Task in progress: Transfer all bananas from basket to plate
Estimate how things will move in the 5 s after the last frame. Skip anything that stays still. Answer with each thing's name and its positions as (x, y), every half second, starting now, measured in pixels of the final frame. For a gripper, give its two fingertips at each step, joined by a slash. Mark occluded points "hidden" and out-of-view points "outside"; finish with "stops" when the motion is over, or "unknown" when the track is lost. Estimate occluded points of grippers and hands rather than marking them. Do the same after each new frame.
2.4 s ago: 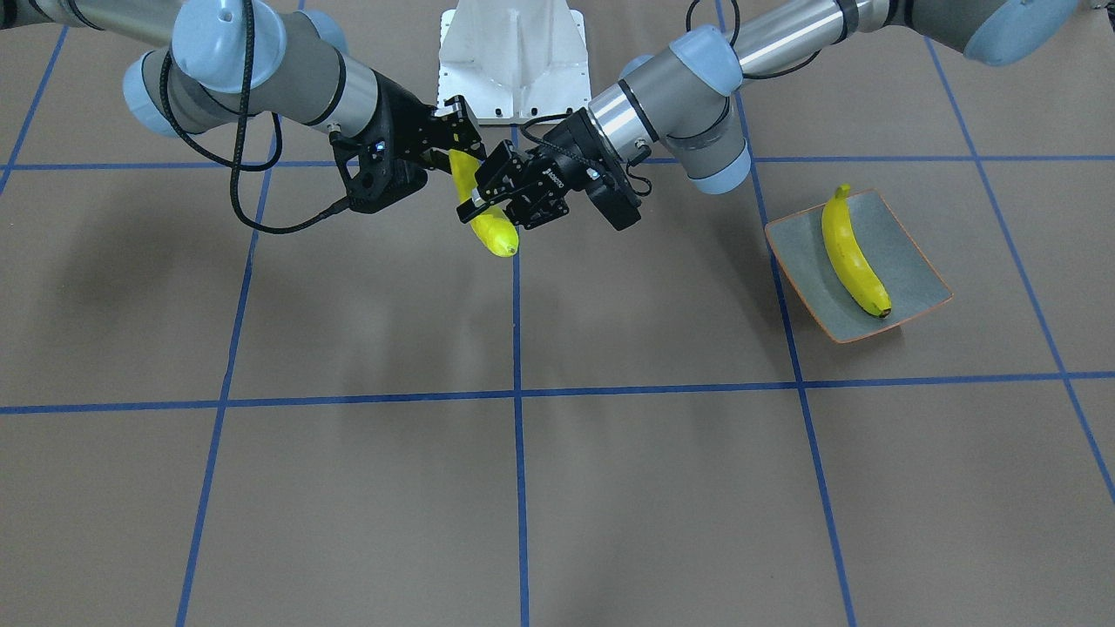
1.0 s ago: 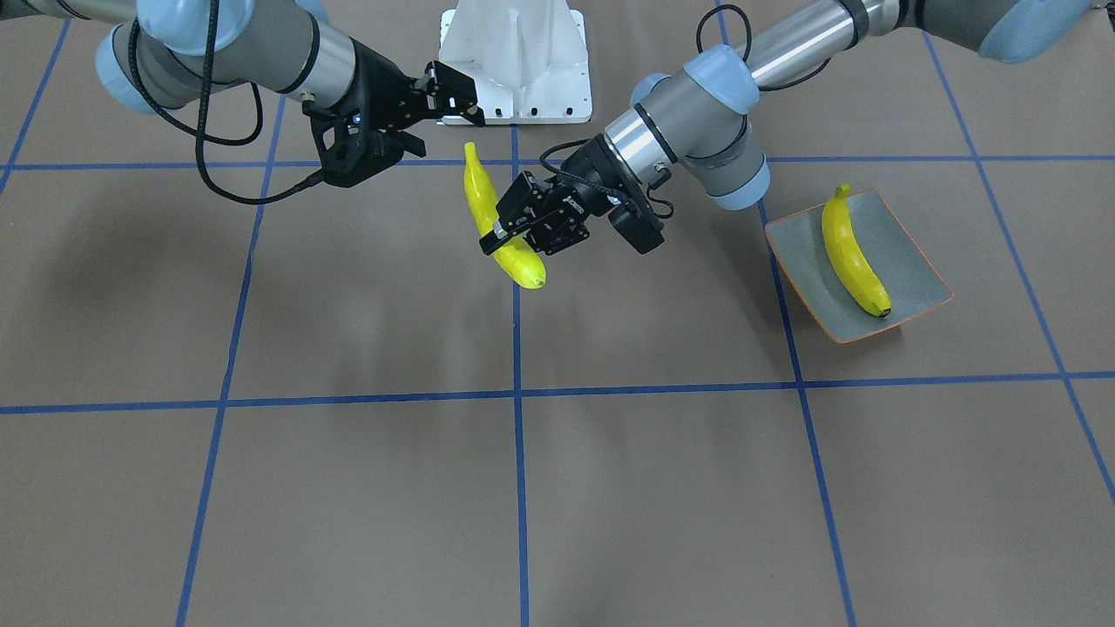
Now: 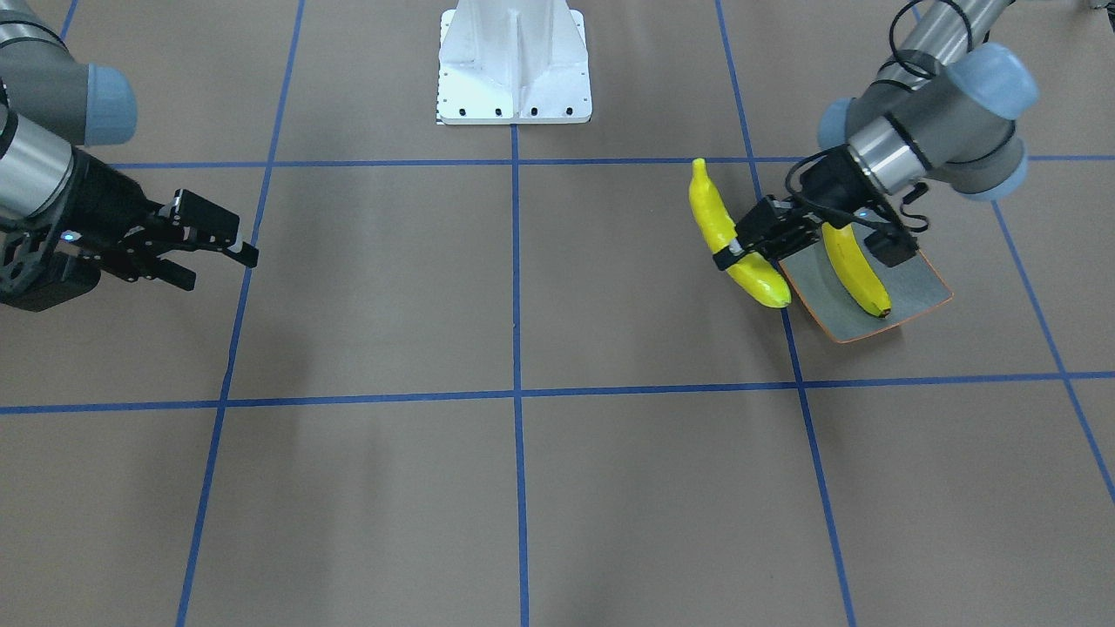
straighter yellow banana: (730, 239) (817, 243) (850, 250) (840, 257) (841, 262) (844, 267) stops
robot's left gripper: (732, 271)/(717, 265) (848, 267)/(833, 262) (852, 274)/(836, 270) (840, 281)/(824, 277) (852, 283)/(823, 275) (907, 281)/(872, 269) (1003, 299)/(960, 285) (1029, 312)/(980, 296) (1028, 317)/(978, 301) (1027, 325)/(975, 309) (1012, 332)/(959, 314)
robot's right gripper: (254, 263)/(195, 285) (174, 303)/(115, 323) (166, 310)/(105, 329) (166, 311)/(105, 329) (162, 312)/(102, 330) (130, 328)/(66, 343) (3, 347)/outside outside outside outside outside

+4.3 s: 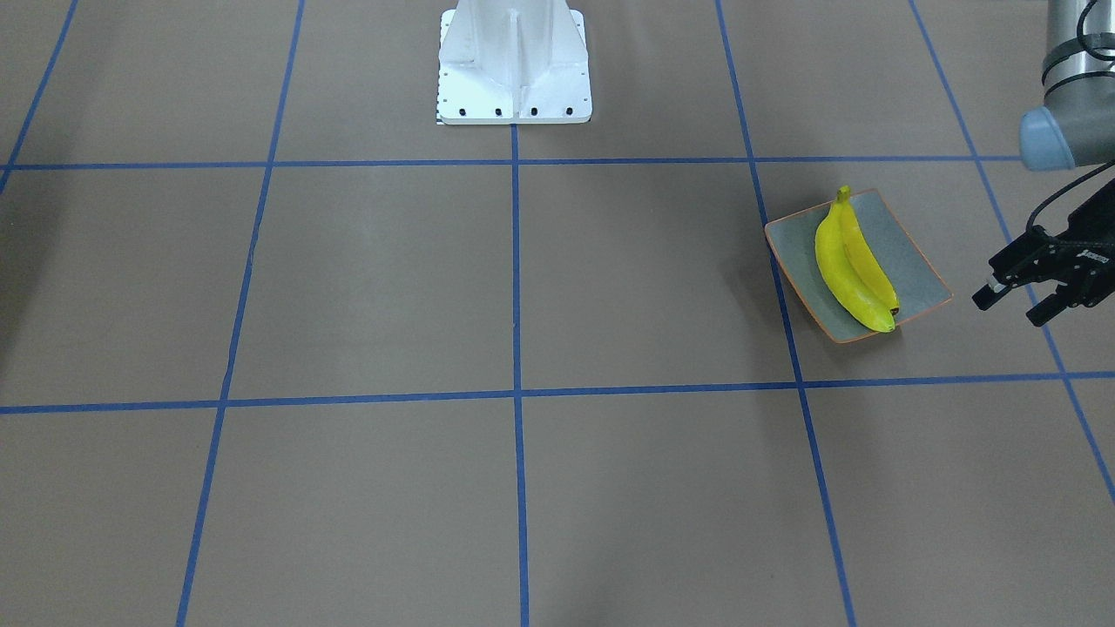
robot's left gripper: (1028, 323)/(977, 307) (1020, 329)/(968, 312) (1006, 333)/(952, 316) (1002, 337)/(949, 319) (1003, 340)/(949, 323) (1003, 341)/(950, 324) (1004, 341)/(950, 325) (998, 342)/(944, 325) (995, 343)/(942, 326) stops

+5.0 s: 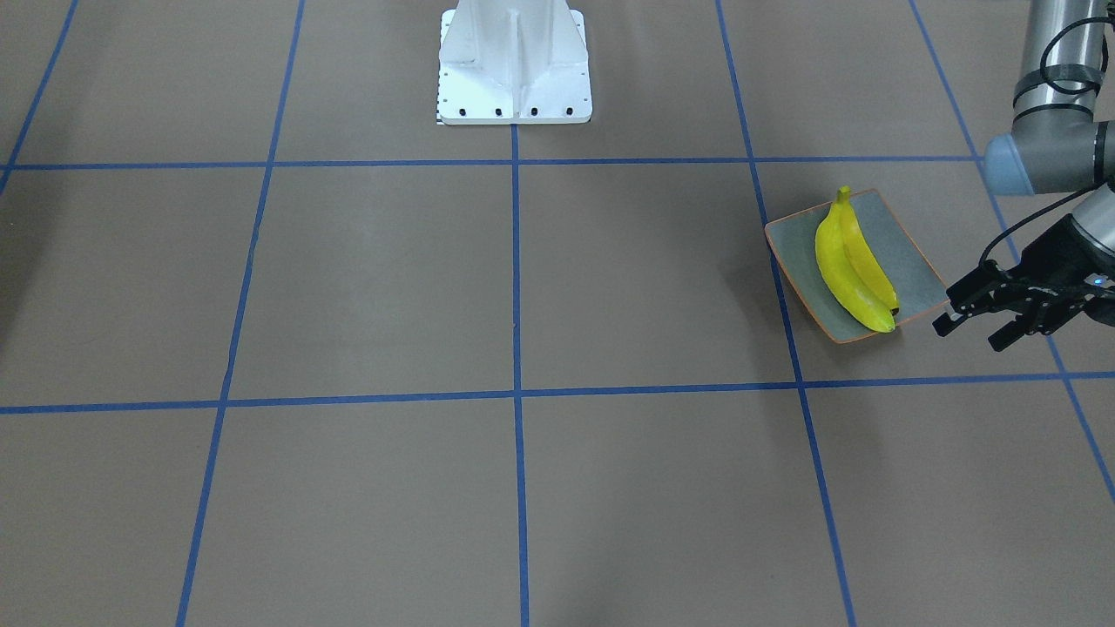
curved long-stemmed yellow banana: hidden hidden hidden (141, 341) (267, 293) (401, 236) (433, 189) (437, 189) stops
robot's left gripper: (989, 347)/(937, 332) (989, 348)/(937, 334) (973, 358)/(924, 347) (892, 362)/(847, 354) (738, 304)/(693, 292) (633, 199)/(586, 166) (548, 134)/(501, 83) (502, 146)/(453, 99) (499, 167)/(449, 122) (483, 174)/(431, 130) (472, 179)/(421, 138)
robot's right gripper: outside outside outside (98, 402)/(72, 395) (327, 344)/(302, 343) (417, 279)/(392, 283) (452, 227)/(427, 234) (460, 218)/(435, 225) (458, 227)/(433, 232) stops

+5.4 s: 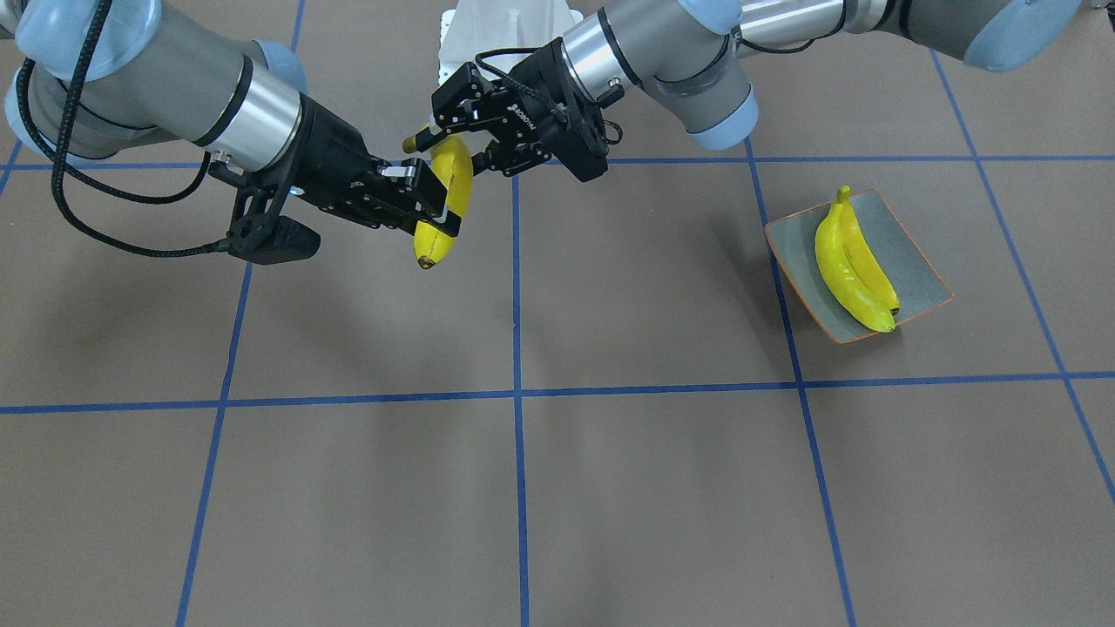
curved long-stemmed yellow banana: (444, 193) (447, 195) (449, 196) (504, 218) (654, 218) (776, 217) (826, 224) (842, 236) (865, 248) (885, 258) (889, 259)
robot's left gripper: (461, 177)/(418, 143) (447, 171)/(425, 154) (450, 172)/(427, 155) (498, 197)/(477, 184) (643, 201)/(629, 197) (764, 192)/(754, 194) (805, 201)/(798, 210) (816, 218)/(811, 228) (850, 233)/(847, 246) (860, 242)/(861, 257) (871, 240)/(876, 269)
robot's right gripper: (458, 230)/(433, 234) (459, 231)/(423, 236) (462, 225)/(403, 235) (447, 238)/(389, 246) (433, 263)/(376, 266) (427, 278)/(370, 279) (426, 283)/(369, 283) stops

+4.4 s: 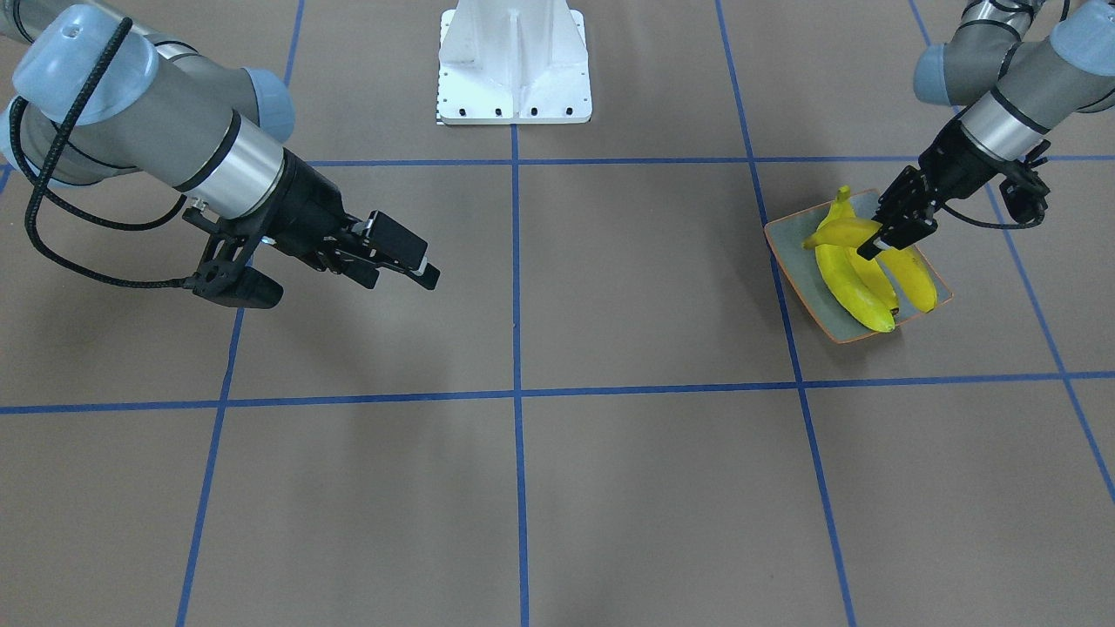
robot's left gripper: (860, 241)/(860, 256) (869, 242)/(874, 268) (869, 236)/(874, 267) (850, 238)/(853, 269) (810, 271)/(791, 301) (746, 282)/(713, 311) (718, 287)/(683, 315) (701, 291)/(663, 318) (686, 300)/(648, 325) stops
robot's right gripper: (435, 283)/(378, 284) (434, 285)/(377, 284) (432, 285)/(376, 285) (404, 297)/(348, 296) (262, 337)/(206, 340) (39, 372)/outside outside outside outside outside outside

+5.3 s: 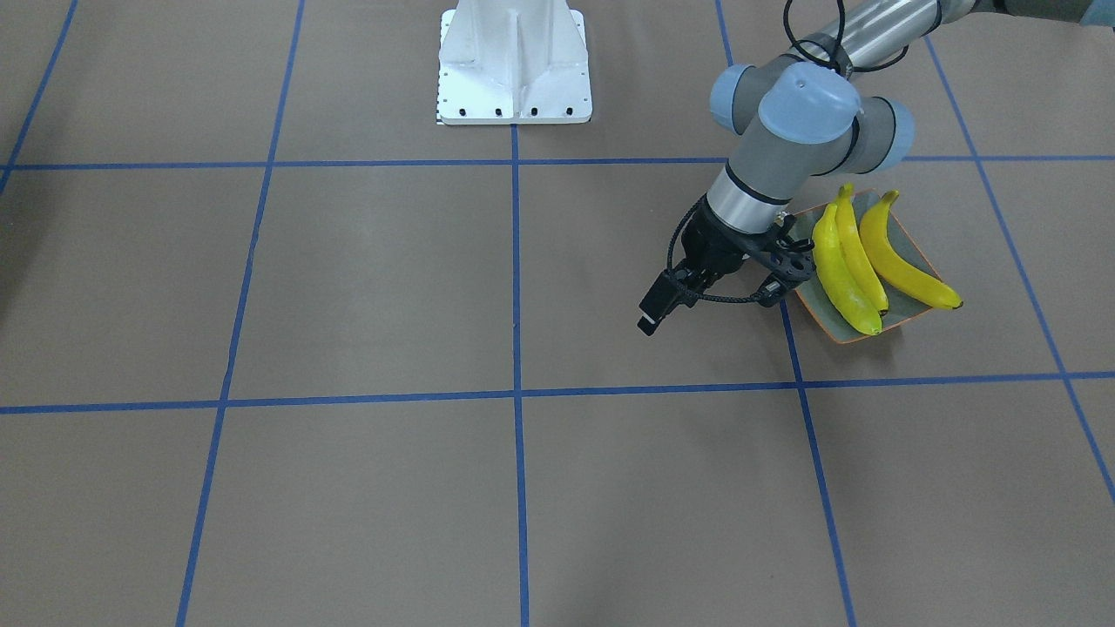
robot's left gripper: (684, 305)/(645, 330) (685, 307)/(647, 331) (687, 308)/(649, 333) (686, 308)/(648, 332) (685, 308)/(647, 332) (684, 308)/(646, 332) (683, 308)/(645, 332) (682, 306)/(644, 330) (678, 306)/(639, 328) (655, 301)/(613, 316) (621, 288)/(578, 294)

